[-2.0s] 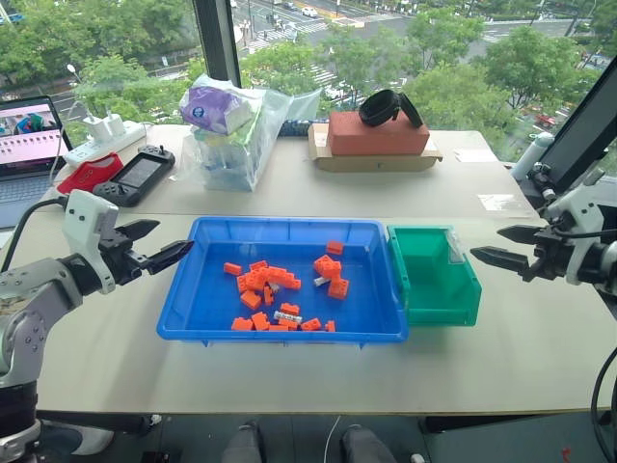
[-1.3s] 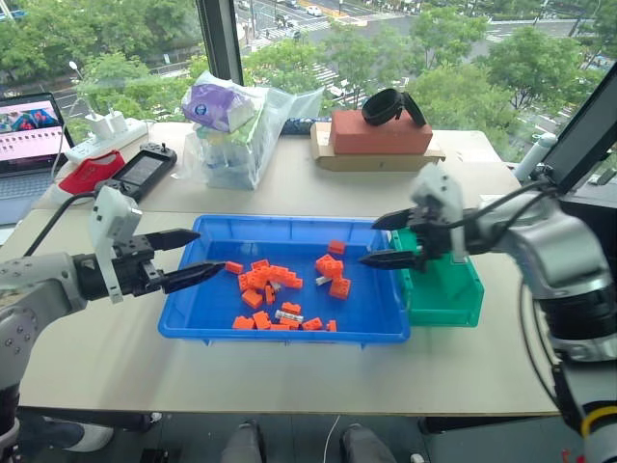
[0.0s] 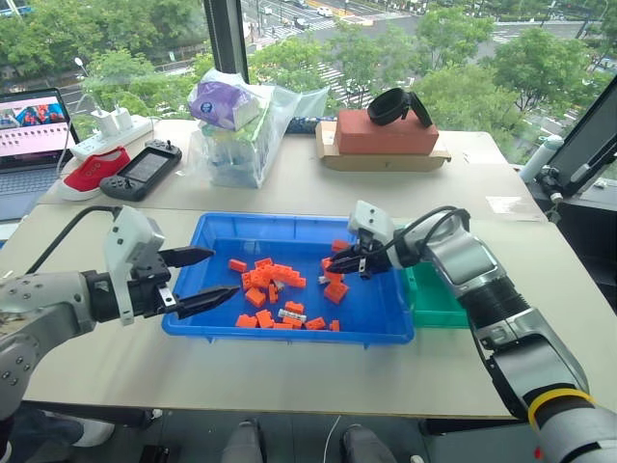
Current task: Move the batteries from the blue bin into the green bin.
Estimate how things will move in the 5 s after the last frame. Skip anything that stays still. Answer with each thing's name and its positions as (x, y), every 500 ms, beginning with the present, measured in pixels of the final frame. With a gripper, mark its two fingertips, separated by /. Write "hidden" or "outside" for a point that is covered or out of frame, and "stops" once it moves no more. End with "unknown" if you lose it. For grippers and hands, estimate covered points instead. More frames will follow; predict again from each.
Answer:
white battery: (331, 278) (325, 264) (318, 251) (316, 245) (312, 244) (312, 245) (320, 241) (332, 232) (354, 209) (437, 246) (434, 283)
orange brick cluster: (335, 279) (366, 252) (364, 259) (364, 259) (361, 259) (361, 257) (362, 257) (362, 257) (364, 257) stops
left gripper: (215, 252)/(240, 287) (218, 252)/(243, 287) (222, 253)/(244, 289) (199, 243)/(227, 276) (190, 243)/(220, 275) (194, 249)/(226, 280) (201, 246)/(232, 277) (209, 237)/(240, 270) (221, 223)/(250, 258) (243, 209)/(269, 243) (239, 207)/(266, 241)
right gripper: (331, 259)/(326, 269) (363, 230)/(359, 239) (364, 224)/(358, 251) (315, 222)/(307, 249) (311, 236)/(306, 259) (305, 237)/(298, 253) (316, 234)/(308, 248) (329, 228)/(323, 238) (353, 205)/(348, 213) (441, 234)/(433, 241) (438, 232)/(422, 249)

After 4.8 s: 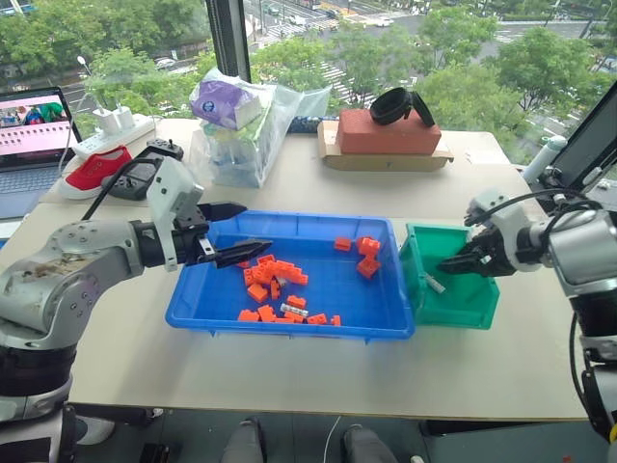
white battery: (293, 311) (293, 311) (293, 311) (293, 311) (292, 311) (291, 311) (292, 308) (294, 302) (297, 298) (357, 248) (438, 226)
left gripper: (248, 207)/(273, 242) (227, 207)/(255, 239) (209, 233)/(237, 266) (198, 249)/(226, 283) (197, 253)/(225, 288) (197, 255)/(225, 290) (198, 254)/(225, 289) (198, 256)/(224, 290) (198, 256)/(225, 291) (210, 253)/(233, 288) (223, 248)/(243, 283)
right gripper: (449, 258)/(437, 267) (422, 195)/(400, 223) (357, 241)/(348, 268) (302, 276)/(303, 302) (282, 292)/(283, 310) (287, 298)/(285, 308) (291, 297)/(286, 309) (295, 294)/(289, 315) (298, 291)/(294, 312) (360, 242)/(354, 253) (442, 221)/(435, 231)

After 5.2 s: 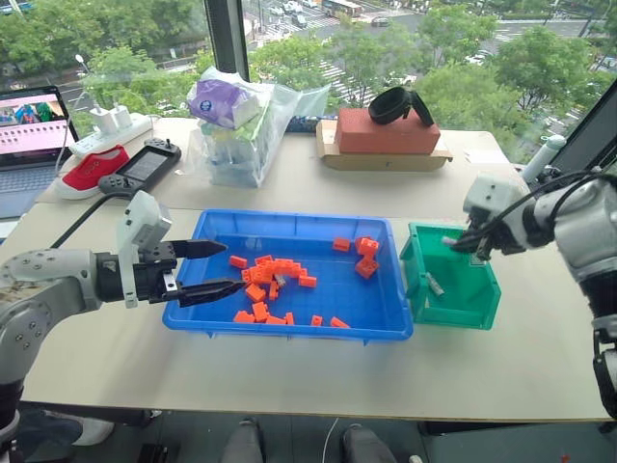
white battery: (454, 243) (435, 268) hidden hidden hidden hidden hidden (429, 265) (429, 265) hidden (438, 268)
white battery: (278, 279) (274, 278) (271, 278) (271, 278) (271, 277) (269, 276) (268, 274) (268, 272) (270, 270) (277, 251) (384, 225)
long orange brick cluster: (284, 267) (281, 267) (279, 267) (279, 267) (279, 267) hidden hidden hidden hidden (337, 253) (339, 252)
left gripper: (228, 247)/(246, 283) (195, 248)/(221, 280) (167, 253)/(197, 285) (153, 261)/(183, 294) (148, 266)/(179, 299) (154, 263)/(183, 297) (159, 260)/(187, 294) (161, 260)/(189, 294) (163, 262)/(190, 298) (174, 259)/(201, 296) (205, 249)/(227, 285)
right gripper: (458, 237)/(451, 248) (442, 190)/(428, 227) (354, 220)/(348, 248) (308, 248)/(302, 265) (278, 262)/(272, 274) (278, 258)/(270, 277) (278, 253)/(268, 279) (277, 257)/(265, 281) (271, 262)/(264, 275) (278, 245)/(272, 254) (383, 220)/(377, 228)

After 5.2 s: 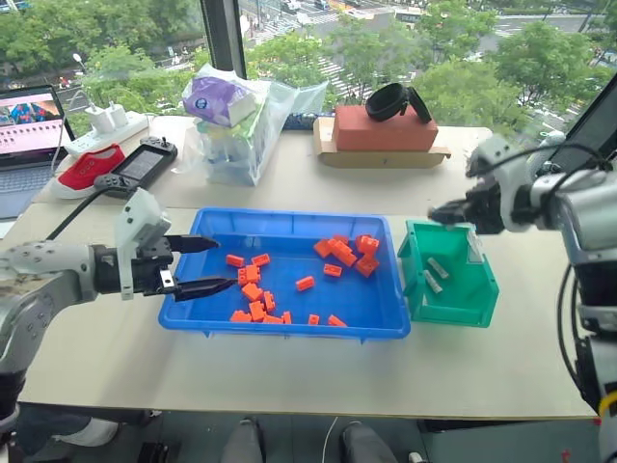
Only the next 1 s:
white battery: (437, 215) (447, 266) (451, 264)
left gripper: (220, 244)/(238, 281) (225, 226)/(245, 262) (182, 217)/(214, 246)
right gripper: (435, 209)/(429, 217) (449, 230)/(428, 248) (488, 199)/(458, 214)

